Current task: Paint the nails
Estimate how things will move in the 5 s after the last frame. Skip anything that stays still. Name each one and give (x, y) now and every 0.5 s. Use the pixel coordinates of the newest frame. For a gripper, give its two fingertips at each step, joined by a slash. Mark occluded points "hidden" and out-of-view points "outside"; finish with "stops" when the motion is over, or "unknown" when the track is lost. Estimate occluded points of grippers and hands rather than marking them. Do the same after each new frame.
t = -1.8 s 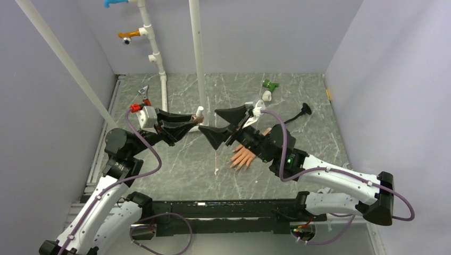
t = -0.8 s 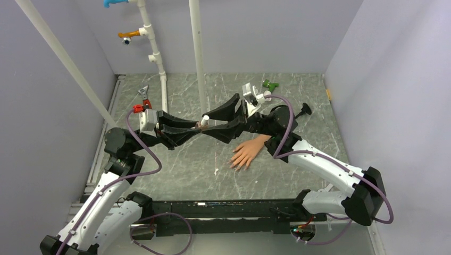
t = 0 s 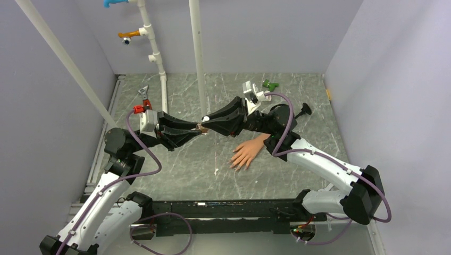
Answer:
nail polish bottle with white cap: (204, 125) (201, 126) (197, 124) (197, 121) (197, 118) (198, 117) (202, 123) (203, 124) stops
robot's left gripper: (200, 125)/(200, 130) (198, 126)/(198, 130) (196, 123)/(197, 127) (196, 123)/(197, 127) (195, 121)/(197, 125) (194, 118)/(196, 122) (199, 123)/(200, 127) (200, 126)/(201, 130) stops
robot's right gripper: (202, 123)/(202, 119) (196, 124)/(197, 120) (193, 120)/(195, 116) (194, 118)/(198, 115) (195, 115)/(199, 113) (190, 131)/(209, 116) (211, 131)/(217, 111) (208, 134)/(208, 119) (204, 130)/(204, 118) (202, 128)/(202, 119) (201, 124)/(201, 120)

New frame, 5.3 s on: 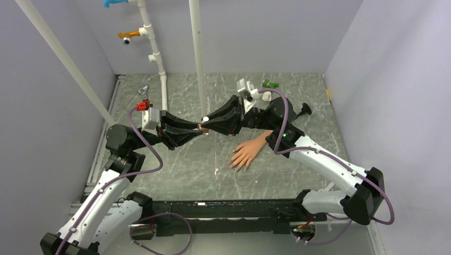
nail polish bottle with white cap: (204, 126) (200, 124) (194, 120) (193, 119) (192, 114) (192, 113) (203, 123) (207, 131) stops
robot's left gripper: (201, 126)/(202, 130) (197, 124)/(199, 128) (194, 120)/(195, 124) (192, 119)/(194, 123) (190, 116)/(192, 119) (189, 114)/(191, 117) (201, 124)/(202, 128) (204, 132)/(204, 137) stops
robot's right gripper: (201, 123)/(201, 119) (196, 122)/(197, 118) (189, 117)/(191, 113) (189, 115)/(192, 112) (180, 126)/(197, 112) (193, 136)/(211, 117) (217, 131)/(229, 108) (213, 133)/(216, 116) (211, 141)/(210, 130) (209, 141)/(208, 132) (207, 139)/(206, 133)

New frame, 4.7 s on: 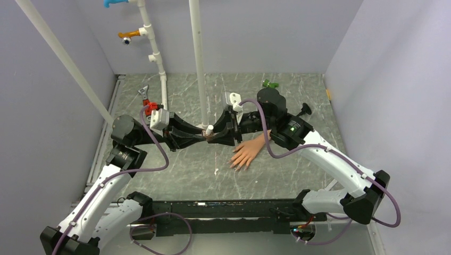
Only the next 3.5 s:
nail polish bottle with white cap: (209, 133) (209, 134) (211, 137) (209, 146) (210, 151) (209, 155) stops
robot's left gripper: (205, 132)/(205, 137) (203, 119)/(206, 140) (179, 102)/(195, 119) (159, 95)/(181, 106) stops
robot's right gripper: (207, 141)/(207, 133) (206, 139)/(206, 134) (210, 141)/(213, 137) (208, 151)/(210, 148) (207, 155)/(210, 152) (203, 161)/(212, 152) (202, 162)/(217, 147) (212, 156)/(229, 142)

